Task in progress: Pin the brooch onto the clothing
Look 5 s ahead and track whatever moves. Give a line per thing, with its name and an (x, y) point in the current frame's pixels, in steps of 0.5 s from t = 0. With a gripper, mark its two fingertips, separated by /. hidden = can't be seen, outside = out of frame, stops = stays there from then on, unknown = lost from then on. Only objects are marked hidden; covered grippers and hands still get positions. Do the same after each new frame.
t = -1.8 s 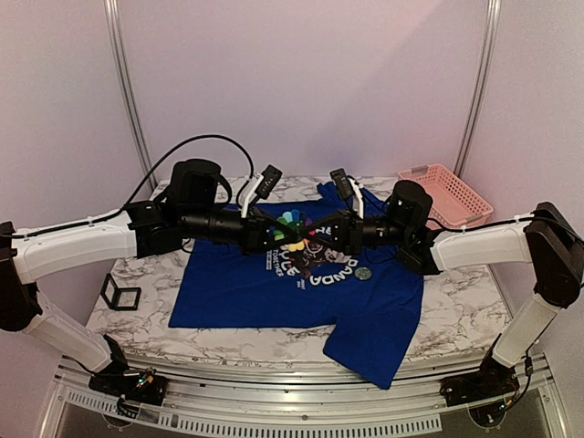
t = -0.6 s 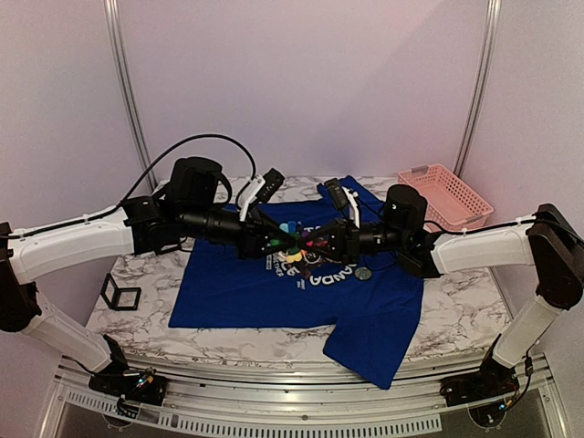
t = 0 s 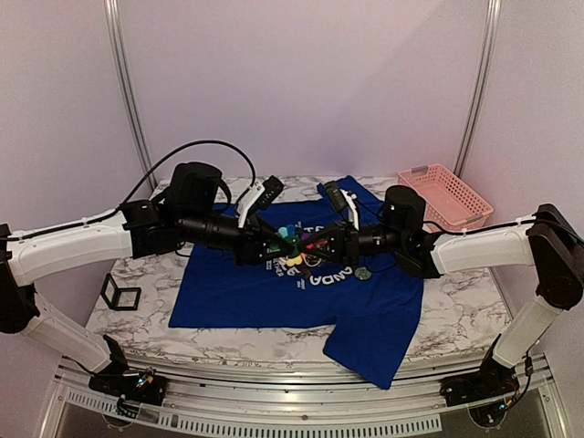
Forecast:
robot's left gripper: (289, 244)/(294, 252) (288, 243)/(294, 253) (290, 242)/(294, 246) (292, 242)/(294, 244) (291, 237)/(293, 240) (288, 235)/(295, 243) (290, 238)/(294, 242) stops

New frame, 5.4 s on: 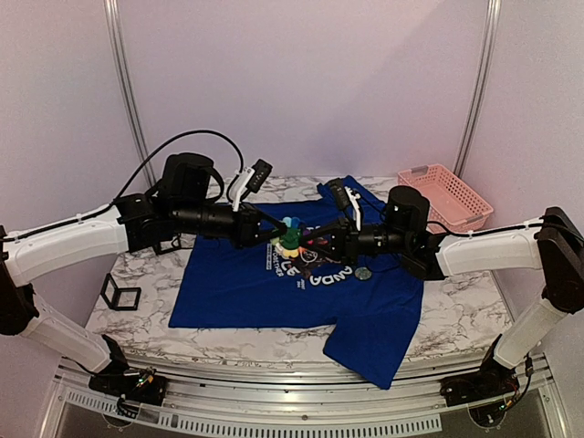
rainbow flower brooch: (291, 238) (289, 242) (301, 234) (301, 240) (296, 237) (295, 240) (291, 238) (292, 230) (296, 225) stops
robot's left gripper: (283, 227)/(285, 229) (281, 218)/(291, 231) (270, 217)/(272, 224) (277, 239)/(279, 259) (282, 239)/(283, 250) (288, 239)/(288, 239) (282, 240)/(282, 240) (284, 230)/(284, 230) (288, 227)/(288, 227) stops
robot's right gripper: (299, 243)/(299, 242) (299, 245)/(299, 245) (311, 238)/(311, 237) (313, 243)/(313, 242) (307, 238)/(307, 237) (307, 239)/(307, 238) (311, 243)/(311, 233) (312, 234)/(315, 224) (306, 227)/(307, 221) (303, 226)/(303, 221) (301, 224)/(300, 221)

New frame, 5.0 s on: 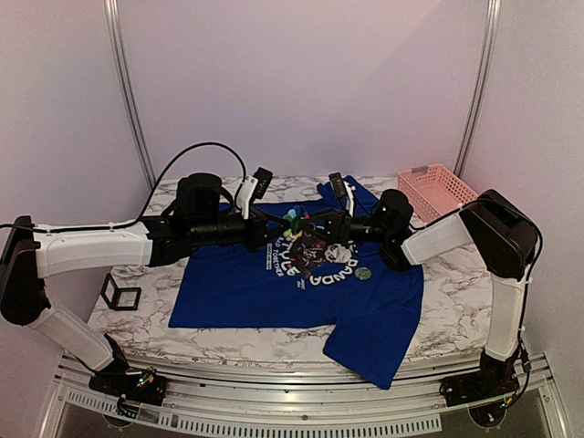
rainbow flower brooch: (296, 224) (298, 223) (302, 225) (303, 228) (310, 229) (341, 225) (359, 230) (362, 232) (362, 233) (358, 239) (354, 247)
robot's left gripper: (289, 226)/(289, 226) (292, 225)/(292, 225) (294, 227)/(294, 227) (295, 230)/(295, 230) (285, 229)/(294, 236) (258, 276)/(260, 295) (251, 280)/(247, 300) (328, 278)/(328, 291) (331, 273)/(334, 288) (338, 279)/(338, 279) (341, 272)/(343, 281)
robot's right gripper: (301, 224)/(300, 221) (302, 227)/(300, 222) (303, 231)/(301, 227) (304, 232)/(303, 230) (310, 234)/(310, 234) (343, 222)/(343, 222) (361, 232)/(362, 233) (362, 231)/(363, 232) (361, 233)/(362, 234) (356, 237)/(357, 238) (354, 244)/(355, 245)

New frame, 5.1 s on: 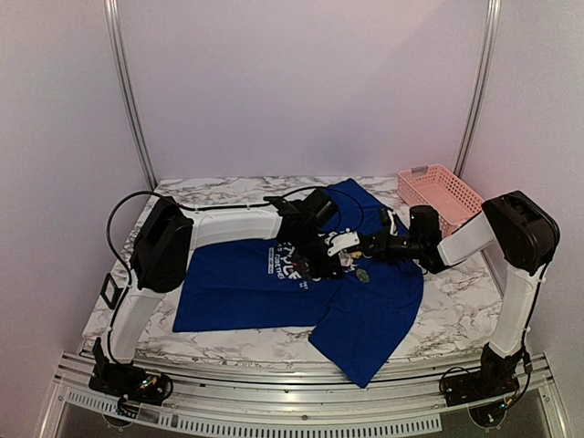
rainbow flower brooch: (353, 249) (352, 250) (352, 254) (352, 258) (353, 261) (351, 263) stops
robot's left gripper: (341, 275)/(342, 279) (342, 273)/(343, 276) (343, 273)/(343, 273) (342, 272)/(342, 272) (342, 270)/(342, 270) (340, 268)/(342, 276) (326, 280)/(325, 293) (330, 281)/(330, 293) (328, 291)/(327, 303) (341, 276)/(341, 283) (338, 281)/(338, 285)
robot's right gripper: (354, 245)/(355, 246) (352, 248)/(353, 250) (349, 253)/(349, 255) (347, 259)/(347, 260) (345, 267)/(346, 268) (344, 269)/(344, 270) (344, 269)/(344, 270) (346, 261)/(346, 262) (344, 263)/(345, 264) (346, 261)/(347, 262) (349, 258)/(349, 259)

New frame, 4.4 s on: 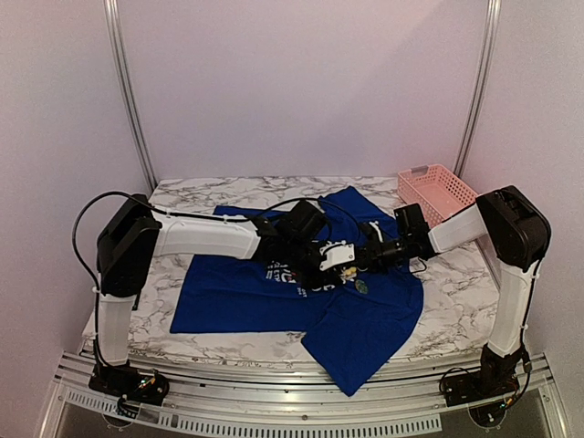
robot's left gripper: (340, 276)/(341, 284) (338, 280)/(338, 286) (337, 278)/(338, 283) (338, 281)/(338, 281) (339, 282)/(339, 282) (334, 278)/(332, 296) (332, 287)/(332, 296) (335, 286)/(335, 286) (337, 283)/(337, 283) (338, 283)/(338, 283) (342, 277)/(342, 278)
robot's right gripper: (346, 263)/(347, 264) (348, 257)/(349, 258) (349, 260)/(350, 261) (348, 268)/(349, 269) (345, 272)/(346, 273) (346, 274)/(347, 275) (346, 275)/(346, 276) (344, 274)/(345, 276) (345, 275)/(345, 276) (345, 277)/(345, 278) (348, 273)/(349, 274)

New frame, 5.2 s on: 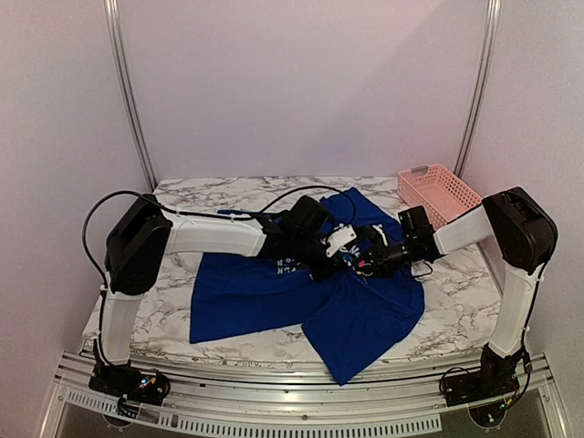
rainbow flower brooch: (356, 264) (356, 262) (357, 261) (357, 261) (357, 260) (353, 257) (348, 253) (345, 258) (342, 262) (346, 259) (349, 262)
blue printed T-shirt: (311, 277) (309, 277) (306, 276) (306, 275) (306, 275) (306, 275) (306, 277) (304, 278) (299, 280) (296, 283) (295, 284)
robot's left gripper: (344, 266)/(344, 266) (346, 260)/(346, 260) (345, 260)/(345, 260) (344, 260)/(344, 260) (338, 245)/(343, 260) (323, 246)/(324, 269) (318, 274)/(318, 284) (282, 306)/(278, 316) (240, 314)/(230, 324) (301, 280)/(294, 295) (326, 294)/(325, 305)
robot's right gripper: (349, 269)/(350, 271) (347, 269)/(347, 270) (346, 267)/(346, 269) (346, 266)/(346, 267) (346, 266)/(346, 268) (346, 264)/(346, 265) (348, 253)/(349, 254) (349, 251)/(349, 252) (341, 262)/(342, 264) (340, 265)/(341, 267) (347, 262)/(348, 263)

